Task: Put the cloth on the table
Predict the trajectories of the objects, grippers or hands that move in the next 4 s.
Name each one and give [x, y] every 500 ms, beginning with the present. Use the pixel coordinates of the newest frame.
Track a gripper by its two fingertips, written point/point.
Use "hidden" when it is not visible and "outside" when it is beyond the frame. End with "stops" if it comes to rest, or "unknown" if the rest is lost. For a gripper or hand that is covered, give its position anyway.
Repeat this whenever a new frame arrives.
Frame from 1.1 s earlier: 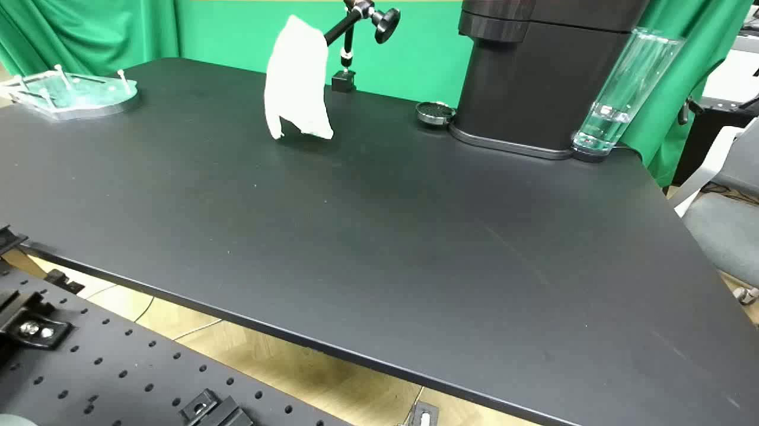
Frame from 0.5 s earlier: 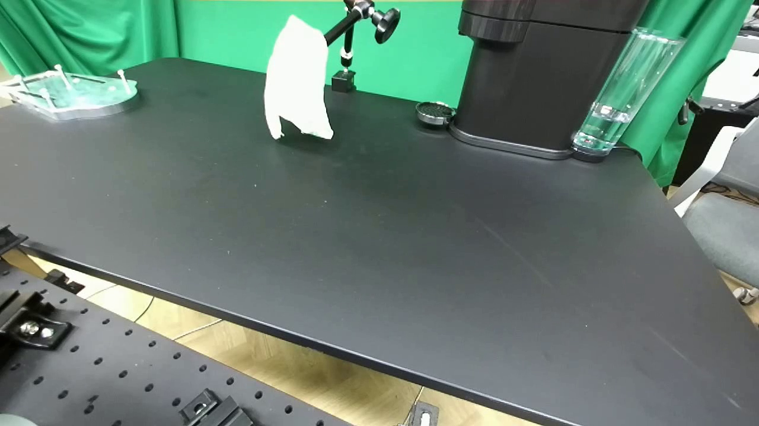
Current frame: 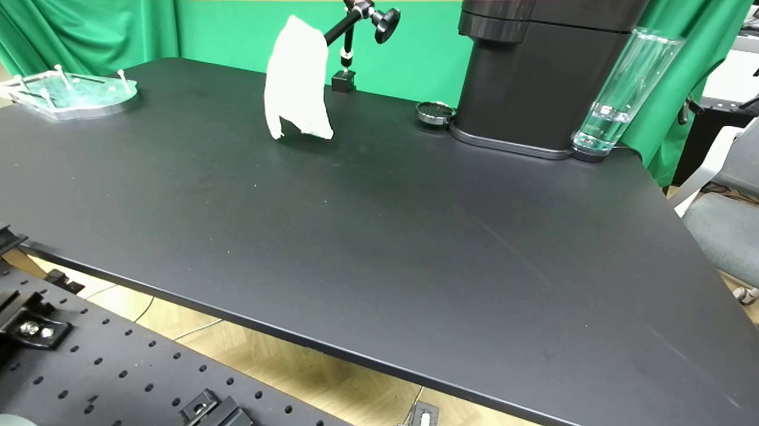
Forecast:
white cloth: [296, 80] [296, 80] [296, 80] [296, 80] [297, 80] [339, 87] [381, 97] [364, 108] [350, 141]
gripper: outside [311, 0]/outside [294, 42]/[237, 47] [310, 69]/[264, 76] [300, 79]/[281, 80] [325, 60]/[324, 60] [390, 61]/[389, 61] [372, 71]/[371, 71] [349, 82]/[327, 80]

